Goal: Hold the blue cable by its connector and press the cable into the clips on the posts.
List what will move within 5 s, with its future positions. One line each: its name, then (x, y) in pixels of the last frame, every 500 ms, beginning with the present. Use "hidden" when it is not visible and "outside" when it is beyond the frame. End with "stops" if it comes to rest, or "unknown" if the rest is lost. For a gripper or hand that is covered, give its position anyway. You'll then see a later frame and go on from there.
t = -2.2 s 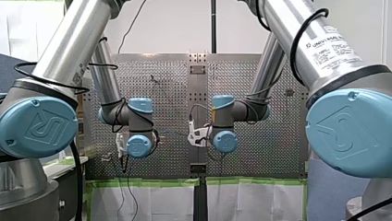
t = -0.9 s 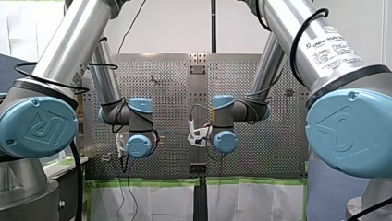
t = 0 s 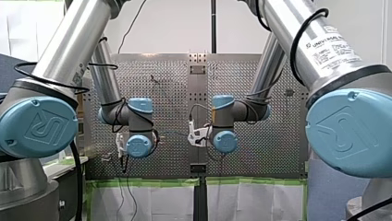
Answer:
blue cable: (135, 158) (134, 159) (133, 160) (132, 161) (129, 167) (128, 168) (128, 168) (128, 163) (127, 157) (125, 151) (123, 146)
robot's left gripper: (154, 135) (154, 135) (154, 135) (150, 139) (146, 150) (146, 150) (146, 150) (148, 147) (147, 137) (144, 127) (139, 117)
robot's right gripper: (209, 131) (209, 131) (209, 131) (210, 136) (212, 151) (212, 151) (212, 151) (210, 139) (208, 123) (206, 114) (203, 109)

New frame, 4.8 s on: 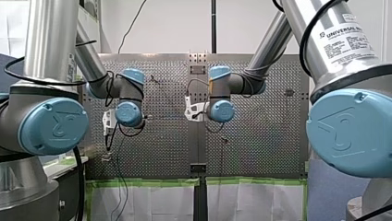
blue cable: (123, 148) (122, 143) (122, 137) (122, 135) (122, 133) (123, 132) (125, 133) stops
robot's left gripper: (141, 121) (139, 108) (142, 95) (143, 85) (143, 79) (141, 76) (143, 73) (145, 79) (144, 78) (144, 82) (143, 78)
robot's right gripper: (204, 111) (200, 106) (194, 99) (189, 90) (188, 88) (188, 84) (186, 87) (186, 84) (183, 82) stops

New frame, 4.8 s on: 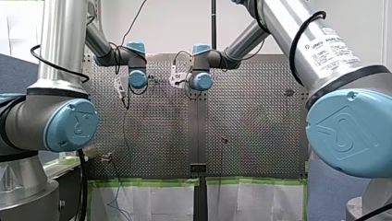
blue cable: (126, 134) (128, 135) (130, 135) (132, 136) (133, 135) (133, 135) (135, 134) (135, 134) (133, 134) (135, 133) (138, 131)
robot's left gripper: (143, 79) (143, 81) (140, 79) (141, 80) (140, 85) (140, 88) (137, 88) (137, 90) (137, 88) (141, 82) (146, 76)
robot's right gripper: (184, 82) (184, 81) (187, 82) (190, 84) (196, 85) (208, 87) (203, 86) (201, 86) (199, 85) (196, 84) (194, 85)

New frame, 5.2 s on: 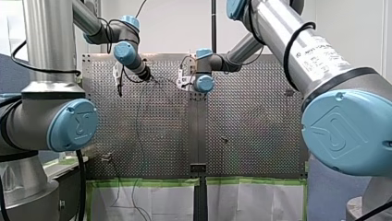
robot's left gripper: (148, 75) (150, 74) (155, 74) (160, 77) (166, 73) (166, 80) (166, 78) (162, 78) (164, 77) (164, 76) (174, 90)
robot's right gripper: (193, 85) (192, 85) (193, 86) (193, 86) (192, 86) (194, 86) (194, 86) (195, 86) (195, 87) (199, 92) (210, 105)

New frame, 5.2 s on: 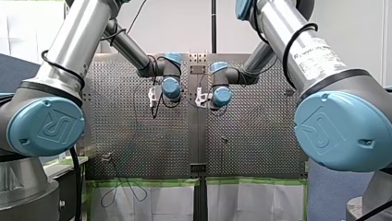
blue cable: (139, 122) (140, 116) (142, 112) (140, 109) (138, 107) (138, 106) (139, 105) (140, 103) (140, 102) stops
robot's left gripper: (177, 97) (188, 103) (194, 114) (199, 116) (205, 130) (207, 140) (208, 146) (211, 142) (214, 146) (217, 144) (220, 144)
robot's right gripper: (213, 106) (219, 102) (225, 112) (235, 125) (241, 140) (242, 139) (248, 145) (254, 143) (250, 141) (252, 139) (255, 137)

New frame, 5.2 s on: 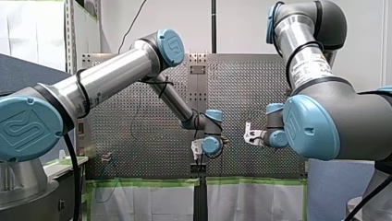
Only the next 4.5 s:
robot's left gripper: (220, 143) (220, 141) (218, 141) (219, 139) (214, 138) (211, 139) (215, 137) (218, 141) (219, 148) (223, 144)

